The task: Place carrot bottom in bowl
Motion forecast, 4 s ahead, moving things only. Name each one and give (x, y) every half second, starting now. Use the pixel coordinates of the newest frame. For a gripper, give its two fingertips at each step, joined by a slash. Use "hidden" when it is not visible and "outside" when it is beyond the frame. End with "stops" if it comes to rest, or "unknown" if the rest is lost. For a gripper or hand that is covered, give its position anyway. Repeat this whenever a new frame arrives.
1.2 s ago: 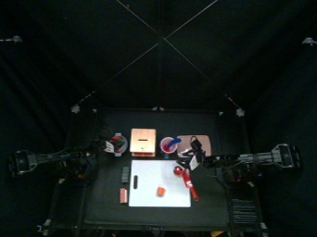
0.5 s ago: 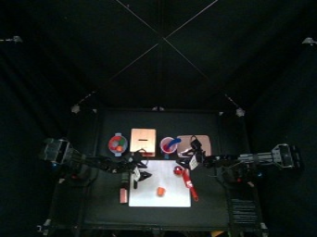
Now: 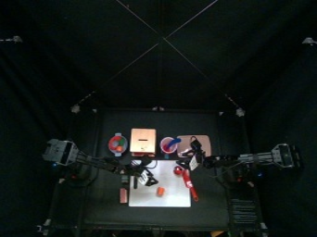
orange carrot piece: (161, 191) (161, 191) (161, 191) hidden hidden (161, 191) hidden hidden (116, 147)
robot's left gripper: (154, 173)/(158, 181) (158, 175)/(161, 184) (156, 176)/(162, 184) (161, 185)/(167, 193) (160, 186)/(167, 194) (158, 187)/(165, 195) (156, 183)/(162, 190) (134, 161)/(142, 167) (118, 140)/(126, 143)
robot's right gripper: (177, 163)/(182, 157) (177, 164)/(182, 158) (179, 165)/(184, 158) (180, 165)/(185, 158) (181, 166)/(186, 159) (182, 166)/(187, 159) stops

